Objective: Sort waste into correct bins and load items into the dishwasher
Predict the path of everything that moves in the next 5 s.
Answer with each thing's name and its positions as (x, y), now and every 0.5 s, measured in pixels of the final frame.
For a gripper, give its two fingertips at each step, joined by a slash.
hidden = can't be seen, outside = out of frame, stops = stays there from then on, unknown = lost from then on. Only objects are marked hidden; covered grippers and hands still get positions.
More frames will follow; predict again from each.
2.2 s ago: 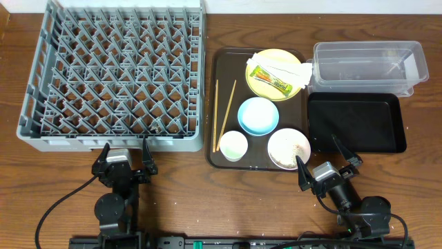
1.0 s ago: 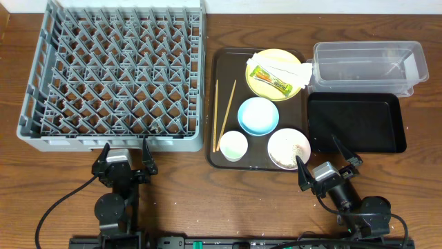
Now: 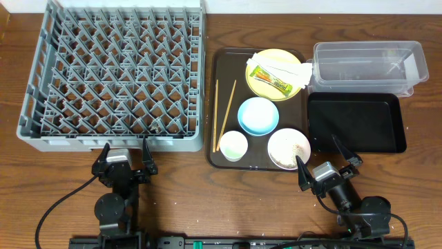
robot's right gripper: (298, 156)/(332, 136) (298, 156)/(332, 136) (298, 156)/(332, 136) (298, 156)/(332, 136) (298, 156)/(332, 136) (298, 156)/(332, 136) (298, 156)/(332, 136) (298, 156)/(332, 136) (299, 154)/(334, 135) (298, 150)/(334, 129) (291, 101)/(324, 77)

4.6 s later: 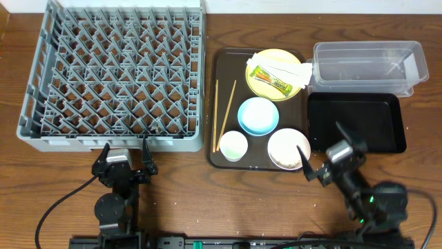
green snack wrapper: (271, 80) (271, 80) (271, 80) (271, 80) (271, 80) (272, 79) (275, 66) (321, 60) (352, 57) (343, 63) (343, 63)
white paper napkin: (281, 70) (281, 70) (281, 70) (281, 70) (281, 71) (281, 73) (285, 67) (324, 65) (353, 66) (353, 73) (353, 73)
robot's right gripper: (298, 144)/(335, 122) (290, 86)/(322, 63) (273, 51)/(300, 28) (267, 57)/(291, 35) (262, 85)/(280, 65) (268, 81)/(272, 77) (273, 60)/(273, 60) (365, 23)/(365, 23) (363, 49)/(365, 55) (362, 18)/(386, 43) (307, 70)/(335, 78)

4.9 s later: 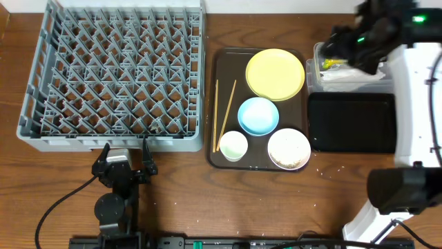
pale pink bowl: (289, 149) (289, 149) (289, 149) (293, 145) (315, 128) (336, 110) (352, 110) (352, 110) (354, 107) (357, 102) (359, 101)
rice leftovers: (292, 151) (292, 151) (292, 151) (296, 148) (317, 132) (337, 116) (351, 119) (352, 127) (355, 131) stops
robot's right gripper: (320, 54)/(349, 64) (272, 122)/(293, 120) (265, 144)/(278, 140) (269, 153)/(273, 152) (274, 151)/(274, 151) (315, 104)/(315, 104) (342, 102)/(342, 102) (347, 100)/(347, 100) (363, 91)/(363, 91) (365, 88)/(365, 88) (367, 89)/(367, 89)

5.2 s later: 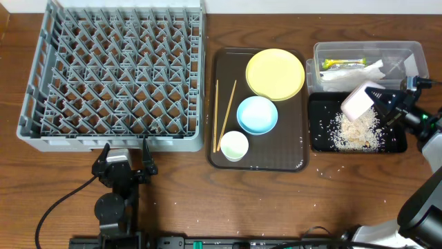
pale pink bowl: (360, 100) (338, 86) (306, 111) (300, 122) (294, 133) (287, 144) stops
robot's right gripper: (367, 89)/(367, 89) (333, 79)/(333, 79) (289, 106)/(289, 106) (275, 129)/(275, 129) (269, 146)/(269, 146) (264, 149)/(277, 147) (251, 119)/(269, 117) (247, 123)/(265, 120) (240, 137)/(257, 132) (240, 146)/(254, 142) (240, 145)/(252, 141)

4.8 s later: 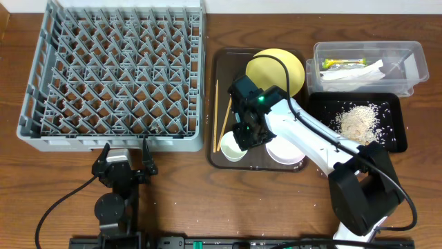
white cup: (233, 145) (239, 139) (244, 132) (250, 125) (258, 97) (261, 72) (241, 67) (214, 83) (200, 97) (195, 103) (191, 106)
robot's left gripper: (109, 144)/(144, 140) (109, 144)/(144, 140) (109, 144)/(144, 140) (109, 144)/(144, 140) (126, 131)/(158, 131) (163, 77)/(176, 70) (186, 96)/(185, 75) (193, 103)/(193, 91) (195, 107)/(194, 96) stops
robot's right gripper: (240, 145)/(253, 141) (245, 144)/(248, 143) (245, 141)/(245, 141) (265, 120)/(265, 120) (287, 87)/(287, 87) (278, 67)/(278, 67) (248, 66)/(248, 66) (221, 78)/(221, 78) (204, 95)/(204, 95) (203, 97)/(203, 97) (198, 102)/(198, 102)

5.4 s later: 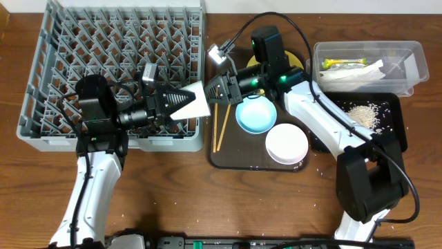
white cup: (189, 102) (191, 100) (191, 95) (184, 86) (175, 94) (176, 110) (176, 116) (177, 121) (178, 124) hidden hidden
robot's left gripper: (194, 104)/(193, 96) (194, 104)/(194, 98) (193, 99)/(193, 95) (185, 88)/(188, 80) (167, 99)/(180, 85) (168, 117)/(190, 111) (167, 124)/(189, 120) (164, 130)/(191, 126) (162, 102)/(193, 97) (215, 102)/(246, 101) (233, 109)/(255, 106)
robot's right gripper: (196, 96)/(196, 96) (196, 96)/(196, 96) (206, 91)/(208, 86) (253, 77)/(271, 80) (272, 76)/(300, 74) (273, 78)/(302, 75) (273, 79)/(302, 77) (269, 81)/(298, 78) (273, 80)/(302, 78) (289, 79)/(318, 81) (291, 81)/(321, 82)

